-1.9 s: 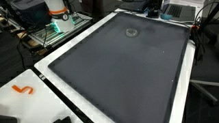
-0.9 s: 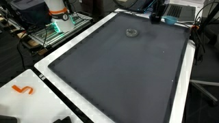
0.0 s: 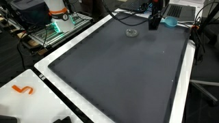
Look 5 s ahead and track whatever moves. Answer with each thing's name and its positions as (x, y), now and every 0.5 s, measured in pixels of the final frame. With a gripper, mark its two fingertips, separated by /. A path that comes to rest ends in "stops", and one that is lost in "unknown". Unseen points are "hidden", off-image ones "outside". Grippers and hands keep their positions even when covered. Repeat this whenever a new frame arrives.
blue plastic scoop: (168, 22) (163, 20) (157, 18) (151, 16) (147, 15) (144, 15) (141, 15) (140, 15) (140, 15) (139, 16) (138, 16)
gripper: (152, 27)/(152, 20) (147, 27)/(146, 20) (142, 26)/(140, 19) (137, 26)/(135, 18) (133, 25)/(131, 18) (131, 25)/(128, 19) (129, 26)/(127, 19) (129, 25)/(126, 19) (129, 25)/(126, 19) (127, 26)/(125, 20) (126, 24)/(124, 19)

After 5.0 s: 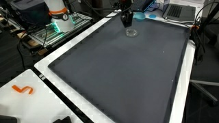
blue plastic scoop: (138, 16) (137, 12) (136, 9) (136, 7) (135, 5) (134, 11) (133, 16) (132, 21) (131, 25) (131, 26) (130, 26)
gripper: (126, 24)/(124, 19) (126, 19)/(123, 14) (126, 11)/(122, 7) (126, 6)/(123, 3) (124, 9)/(120, 6) (122, 22)/(116, 18) (126, 26)/(119, 23) (127, 30)/(120, 27) (126, 32)/(120, 29) stops

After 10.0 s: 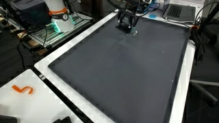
blue plastic scoop: (131, 28) (133, 24) (137, 16) (145, 11) (146, 9) (147, 8) (149, 5) (151, 4) (153, 5) (155, 6) (158, 7)
gripper: (126, 31)/(120, 28) (126, 27)/(121, 23) (129, 21)/(124, 18) (136, 16)/(132, 13) (137, 12)/(134, 10) (137, 11)/(134, 9) (139, 6)/(136, 5) (141, 2)/(138, 3) (143, 2)/(140, 3) (145, 3)/(142, 4) (147, 5)/(145, 5)

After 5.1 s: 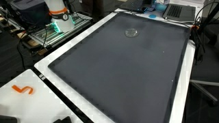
blue plastic scoop: (159, 7) (161, 8) (163, 9) (165, 10) (165, 12) (162, 13) (157, 14) (154, 15) (150, 15) (146, 14) (142, 13)
gripper: (147, 5)/(145, 5) (149, 5)/(147, 5) (150, 7)/(149, 6) (151, 10)/(150, 8) (150, 13)/(150, 10) (147, 15)/(148, 11) (141, 16)/(143, 11) (137, 18)/(139, 12) (133, 20)/(135, 14) (128, 20)/(130, 14) (125, 20)/(125, 14)

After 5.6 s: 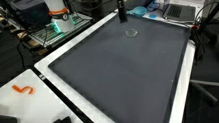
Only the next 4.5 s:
blue plastic scoop: (137, 12) (137, 9) (136, 5) hidden hidden hidden hidden hidden (133, 21) (133, 23)
gripper: (123, 19)/(122, 14) (123, 17)/(121, 13) (125, 10)/(121, 7) outside outside outside outside (127, 10)/(123, 6) (125, 21)/(121, 16) (125, 26)/(122, 21)

